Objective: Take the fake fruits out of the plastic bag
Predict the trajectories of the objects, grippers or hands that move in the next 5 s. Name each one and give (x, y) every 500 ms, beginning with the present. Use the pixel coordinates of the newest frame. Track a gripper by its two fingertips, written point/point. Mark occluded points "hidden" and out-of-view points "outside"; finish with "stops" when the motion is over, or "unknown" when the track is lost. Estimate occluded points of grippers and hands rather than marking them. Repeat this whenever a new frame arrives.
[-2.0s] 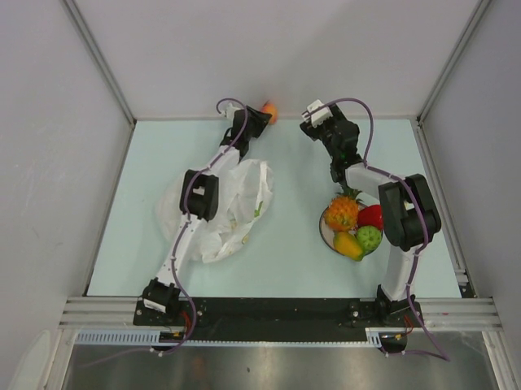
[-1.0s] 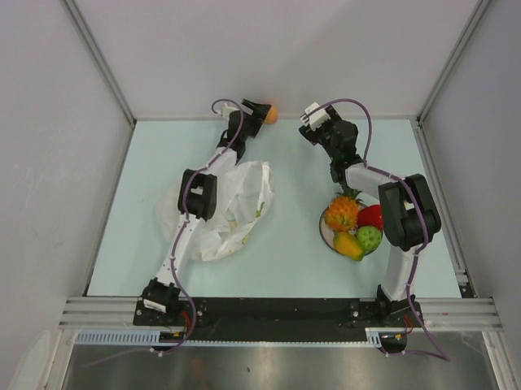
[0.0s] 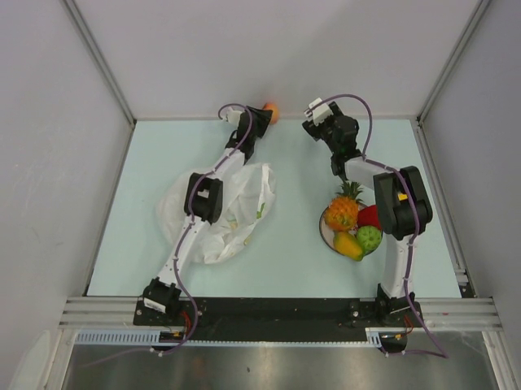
peach: (269, 113) (270, 119) (252, 124) (253, 124) (255, 123) (259, 116) (267, 84) (291, 122) (311, 158) (324, 179) (319, 179)
yellow mango: (396, 206) (396, 206) (396, 206) hidden hidden (396, 206) (396, 206) (396, 206) (396, 206) (405, 183) (381, 191)
white plastic bag: (218, 213) (220, 213) (213, 234) stops
robot's left gripper: (266, 123)/(271, 113) (273, 132)/(273, 131) (264, 158)/(278, 149) (242, 111)/(259, 103) (248, 127)/(264, 119) (253, 129)/(264, 124) (264, 82)/(275, 85) (302, 135)/(309, 142) (307, 156)/(314, 166) (325, 176)/(329, 191) (315, 175)/(320, 190)
robot's right gripper: (313, 120)/(330, 109) (314, 123)/(329, 112) (312, 126)/(328, 116) (323, 125)/(341, 119) (329, 130)/(346, 124) (332, 127)/(349, 121) (398, 138)/(425, 137) (406, 198)/(431, 204) (388, 193)/(407, 202) (400, 178)/(412, 182) (366, 171)/(379, 170)

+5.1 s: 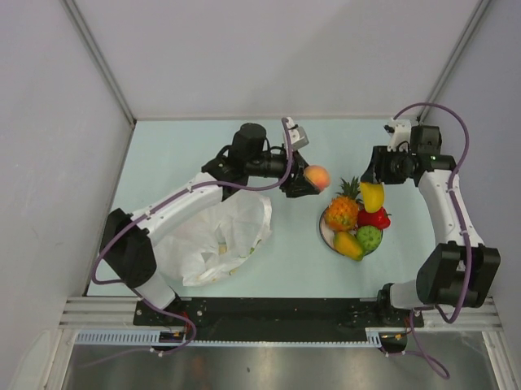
peach: (317, 178) (323, 191) hidden hidden hidden (350, 227) stops
yellow mango: (372, 195) (366, 204) stops
white plastic bag: (209, 234) (209, 234) (209, 234) (209, 234) (209, 234) (209, 234) (209, 234) (209, 234) (209, 234) (214, 233) (225, 211)
robot's left gripper: (315, 175)/(320, 191) (322, 187)/(326, 205) (358, 218)/(359, 239) (357, 220)/(360, 240) (356, 212)/(362, 240) (359, 211)/(365, 240) (371, 204)/(379, 234) (257, 137)/(277, 168) (210, 215)/(225, 241) (197, 234)/(207, 261) (198, 228)/(198, 228)
robot's right gripper: (364, 179)/(376, 178) (357, 190)/(370, 190) (357, 194)/(369, 194) (359, 194)/(372, 194) (359, 194)/(371, 195) (353, 196)/(377, 198) (357, 193)/(382, 196) (360, 161)/(388, 159) (262, 190)/(278, 175) (259, 207)/(276, 196) (271, 197)/(271, 197)

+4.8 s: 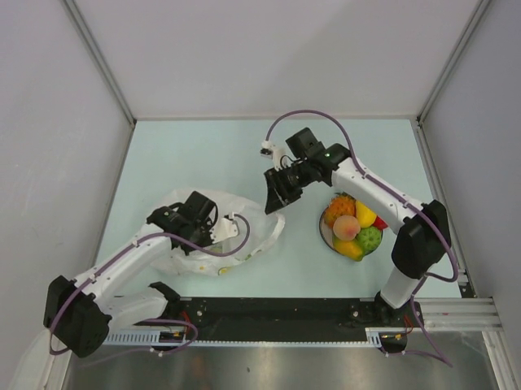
white plastic bag: (216, 232) (240, 177) (237, 182) (230, 200) (229, 199) (233, 194) (227, 190) (238, 183) (246, 181) (248, 179) (247, 171)
robot's left gripper: (193, 243)/(194, 245) (219, 143)/(219, 143) (194, 213)/(194, 213) (210, 173)/(220, 186) (253, 207)/(253, 207) (255, 209)/(255, 209) (219, 172)/(228, 184) (229, 155)/(247, 169) (238, 174)/(254, 195) (245, 180)/(256, 202) (235, 170)/(235, 170)
robot's right gripper: (267, 211)/(272, 209) (276, 132)/(276, 132) (273, 211)/(273, 211) (266, 185)/(266, 185) (265, 175)/(265, 175) (267, 163)/(267, 163) (267, 168)/(267, 168) (267, 165)/(267, 165) (272, 158)/(272, 158) (279, 159)/(279, 159) (288, 148)/(288, 148)

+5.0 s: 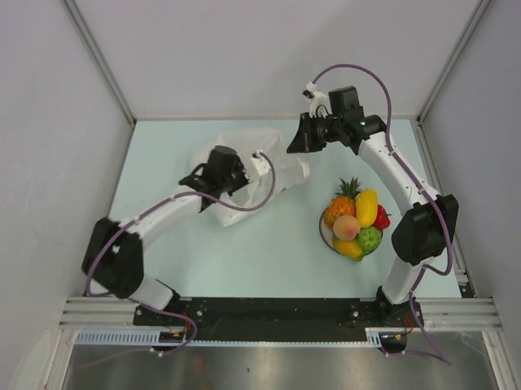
white plastic bag: (248, 173) (233, 158) (226, 185) (227, 188) (227, 190) (228, 191) (230, 188) (234, 181) (240, 176) (236, 172) (239, 154)
red fruit with orange tip: hidden (227, 170) (222, 176) hidden hidden hidden hidden hidden hidden (239, 170) (241, 164)
robot's left gripper: (239, 177)/(239, 177) (182, 129)/(182, 129) (175, 152)/(191, 163) (248, 191)/(248, 191) (247, 188)/(247, 188) (236, 184)/(236, 184) (220, 162)/(232, 178) (221, 162)/(233, 177) (231, 167)/(234, 170) (232, 155)/(244, 172) (239, 141)/(251, 158)
robot's right gripper: (287, 151)/(287, 151) (279, 156)/(279, 156) (276, 165)/(276, 165) (278, 160)/(278, 160) (279, 159)/(279, 159) stops

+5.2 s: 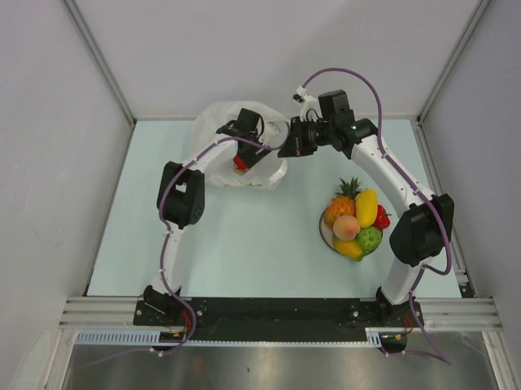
white plastic bag: (242, 146) (239, 154) (239, 153) (243, 151) (245, 149) (231, 154) (236, 160) (241, 164) (246, 165) (248, 156) (248, 145)
red fruit with orange tip: (242, 162) (252, 161) (254, 158) (257, 154) (262, 154) (257, 154) (258, 155) hidden hidden hidden hidden
robot's left gripper: (238, 146)/(251, 163) (234, 165)/(246, 178) (236, 155)/(250, 170) (243, 154)/(256, 169) (249, 155)/(257, 163) (214, 195)/(225, 205) (241, 185)/(251, 198) (258, 173)/(266, 185) (262, 170)/(262, 170) (260, 142)/(273, 162) (254, 150)/(268, 165)
robot's right gripper: (279, 155)/(279, 155) (277, 154)/(277, 154) (273, 156)/(273, 156) (270, 158)/(270, 158) (270, 159)/(270, 159) (274, 167)/(274, 167) (275, 169)/(275, 169) (282, 169)/(282, 169) (287, 169)/(287, 169) stops

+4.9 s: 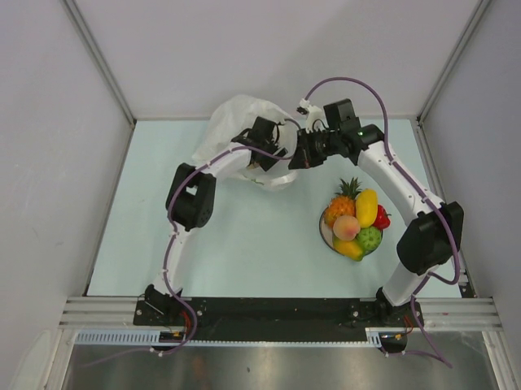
white plastic bag: (248, 143) (248, 147) (254, 144) (255, 145) (253, 147) (253, 146) (253, 145) (254, 146) (254, 153) stops
red fruit with orange tip: hidden hidden hidden (255, 161) (255, 160) (255, 159) (256, 158) (259, 157) (261, 157) (269, 176) (303, 193)
robot's left gripper: (255, 148)/(269, 163) (253, 157)/(266, 168) (259, 152)/(265, 157) (258, 145)/(272, 156) (248, 149)/(265, 162) (249, 151)/(264, 161) (247, 153)/(259, 161) (257, 156)/(258, 157) (252, 157)/(255, 159) (256, 188)/(259, 192) (302, 192)/(303, 197)
robot's right gripper: (290, 167)/(290, 167) (290, 167)/(290, 167) (290, 167)/(290, 167) (295, 166)/(295, 166) (294, 173)/(294, 173) (293, 174)/(293, 174) (293, 173)/(293, 173) (291, 173)/(291, 173) (292, 170)/(292, 170) (285, 162)/(291, 160) (312, 135)/(330, 130)

